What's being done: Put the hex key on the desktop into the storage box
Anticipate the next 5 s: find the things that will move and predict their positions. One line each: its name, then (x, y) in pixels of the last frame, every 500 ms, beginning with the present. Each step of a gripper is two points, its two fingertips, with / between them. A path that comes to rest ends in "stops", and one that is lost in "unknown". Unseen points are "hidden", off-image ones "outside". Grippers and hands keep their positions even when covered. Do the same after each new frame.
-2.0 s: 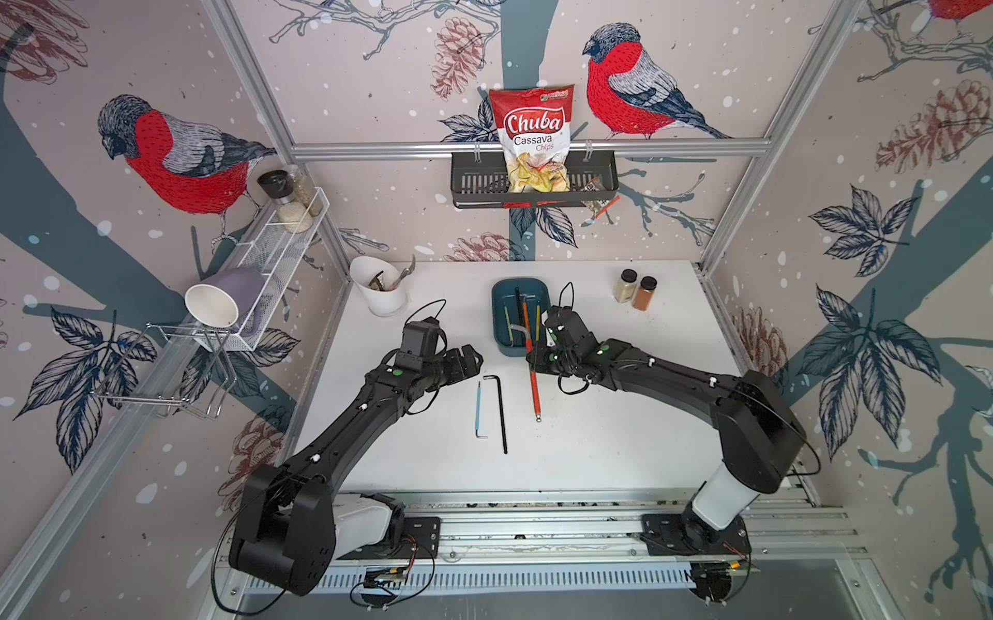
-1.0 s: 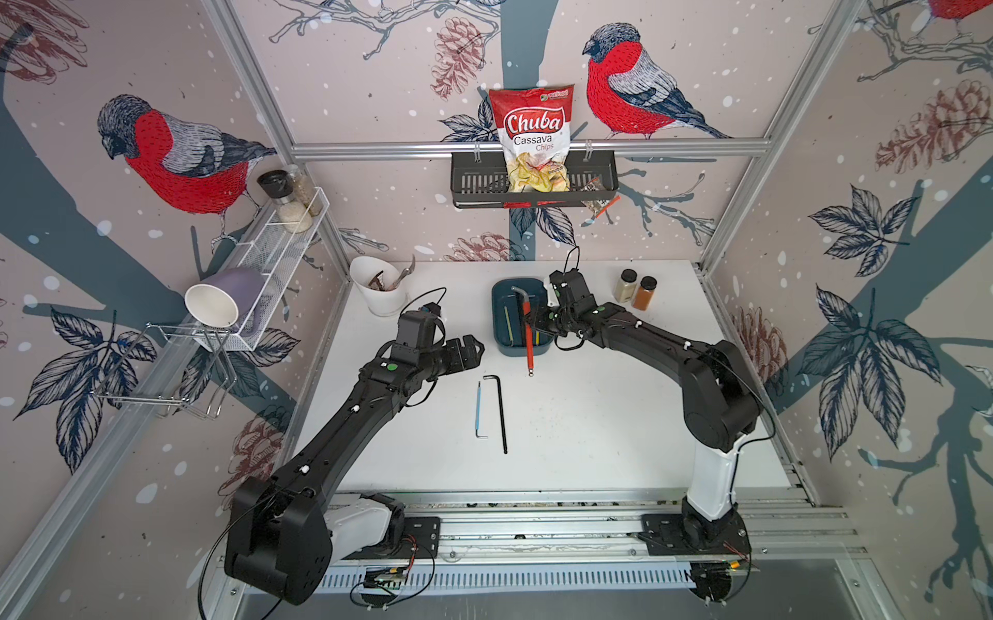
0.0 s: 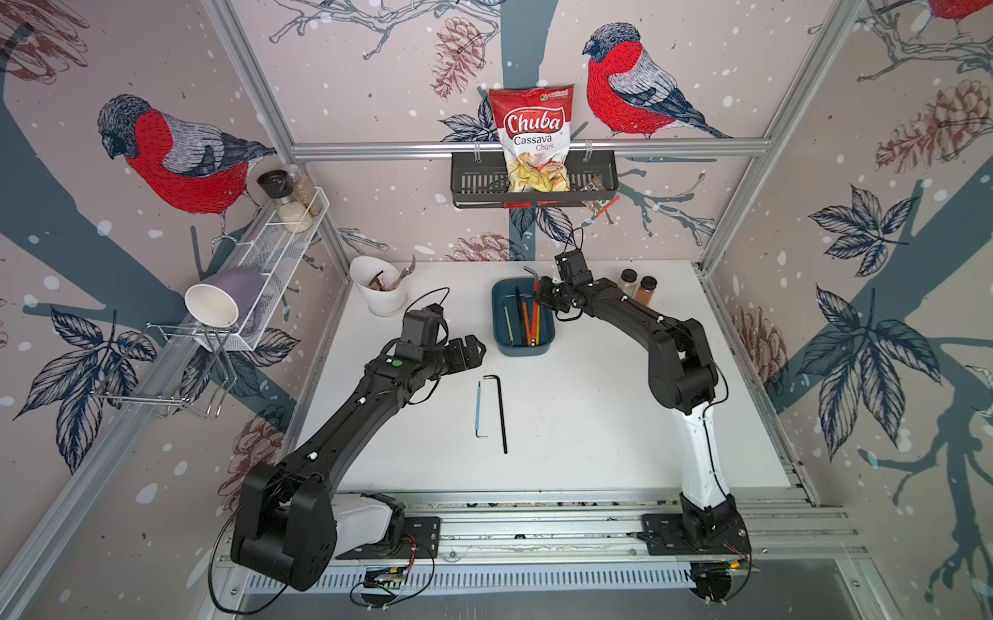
black hex key: (500, 411) (500, 411) (500, 411) (500, 411) (500, 411) (500, 411) (500, 411) (498, 412) (504, 402) (505, 384) (513, 357)
robot's left gripper: (453, 358)/(484, 349) (458, 347)/(489, 338) (460, 343)/(490, 333) (458, 354)/(490, 346) (445, 362)/(479, 352) (423, 370)/(457, 356) (412, 374)/(446, 360) (406, 373)/(440, 358) (411, 373)/(445, 360) (417, 373)/(450, 360) (419, 374)/(452, 362)
robot's right gripper: (532, 295)/(536, 297) (532, 303)/(536, 305) (524, 292)/(540, 297) (524, 345)/(543, 346) (503, 385)/(522, 384) (491, 407)/(509, 405) (491, 411)/(504, 409) (492, 406)/(495, 406) (502, 398)/(505, 398) (503, 377)/(505, 377) (512, 352)/(515, 352)

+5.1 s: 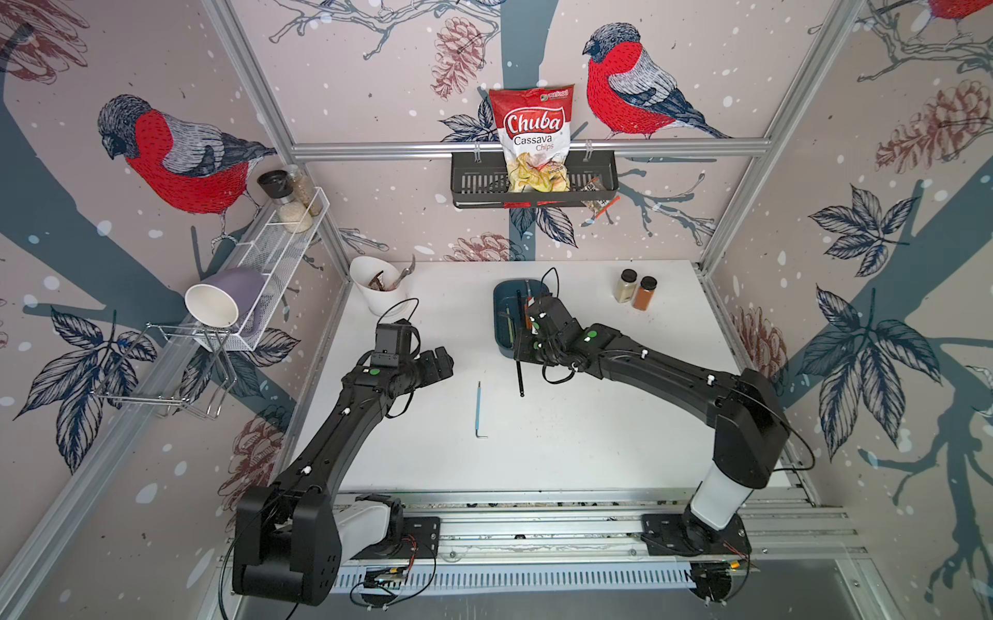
black hex key: (515, 352) (531, 322) (528, 312) (524, 319) stops
robot's left gripper: (419, 374)/(452, 362) (421, 374)/(454, 362) (424, 376)/(456, 364) (425, 378)/(457, 365) (426, 377)/(458, 365) (420, 337)/(453, 326) (433, 320)/(464, 311) (428, 322)/(460, 312) (425, 325)/(457, 315) (417, 326)/(450, 317) (416, 328)/(450, 318)
robot's right gripper: (515, 346)/(518, 347) (530, 321)/(532, 322) (527, 301)/(529, 301) (526, 313)/(528, 313) (523, 296)/(539, 299) (537, 324)/(554, 325) (529, 359)/(546, 361) (500, 365)/(518, 367) (483, 379)/(501, 380) (470, 395)/(486, 393) (462, 398)/(470, 397)

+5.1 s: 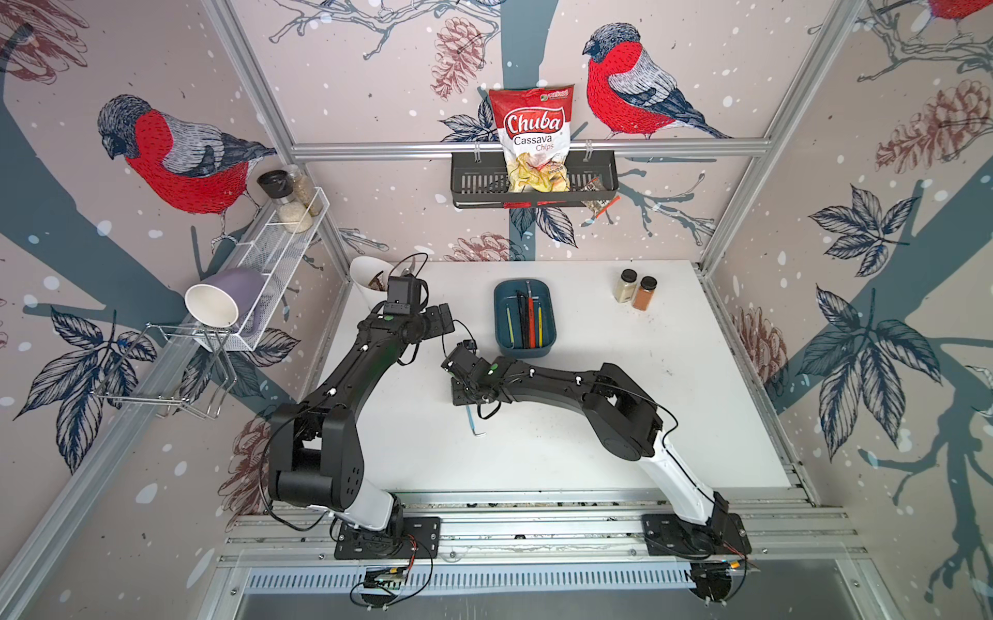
light blue hex key: (470, 409) (479, 412) (479, 412) (479, 412) (479, 412) (479, 412) (481, 412) (490, 411) (498, 391) (508, 354) (516, 321)
robot's right gripper: (464, 395)/(466, 395) (480, 383)/(481, 383) (486, 361)/(487, 361) (473, 374)/(488, 373) (466, 392)/(481, 390) (470, 404)/(481, 401) (476, 409)/(485, 407) (481, 407)/(483, 406) (493, 384)/(495, 384) (507, 336)/(509, 336) (523, 305)/(531, 308)

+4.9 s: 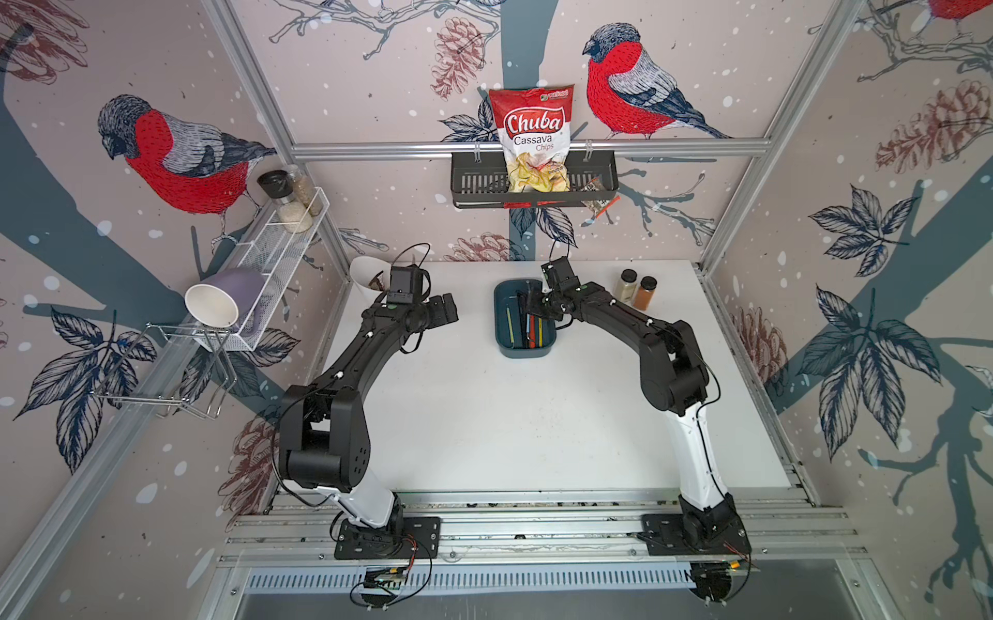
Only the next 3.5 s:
robot's left gripper: (423, 318)/(455, 308) (419, 322)/(452, 314) (398, 335)/(436, 332) (372, 360)/(408, 350) (375, 360)/(411, 352) stops
robot's right gripper: (526, 308)/(528, 308) (527, 300)/(545, 304) (588, 322)/(626, 327) (665, 341)/(705, 357) stops

